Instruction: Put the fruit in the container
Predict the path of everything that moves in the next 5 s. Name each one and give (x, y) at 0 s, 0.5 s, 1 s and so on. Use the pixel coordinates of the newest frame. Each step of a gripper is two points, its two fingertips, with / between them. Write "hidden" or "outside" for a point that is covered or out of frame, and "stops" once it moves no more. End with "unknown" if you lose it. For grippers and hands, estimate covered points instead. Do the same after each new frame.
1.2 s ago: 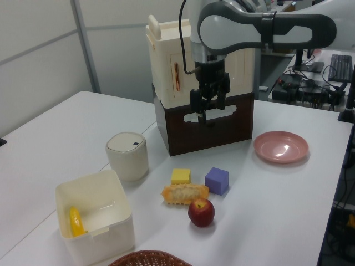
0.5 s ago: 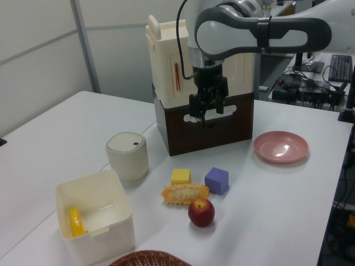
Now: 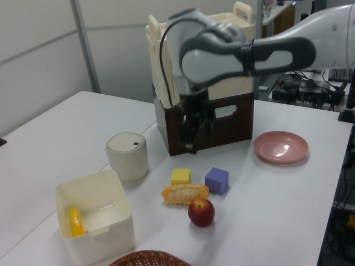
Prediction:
red apple: (201, 212) (201, 212) (201, 212) (201, 214) (199, 214) (178, 187) (141, 170) (105, 187) (93, 208) (84, 209) (83, 210)
yellow banana: (77, 224) (77, 224) (77, 224) (77, 224) (77, 224) (77, 224) (77, 224) (77, 224) (75, 224) (71, 226) (70, 227)
gripper: (209, 137)/(194, 153) (204, 176)/(191, 194) (207, 199)/(195, 218) (208, 204)/(197, 224) (207, 207)/(197, 224) (193, 182)/(182, 197) (149, 158)/(137, 174) (119, 167)/(106, 185) (123, 154)/(107, 172) (181, 129)/(165, 144) (214, 113)/(197, 127)

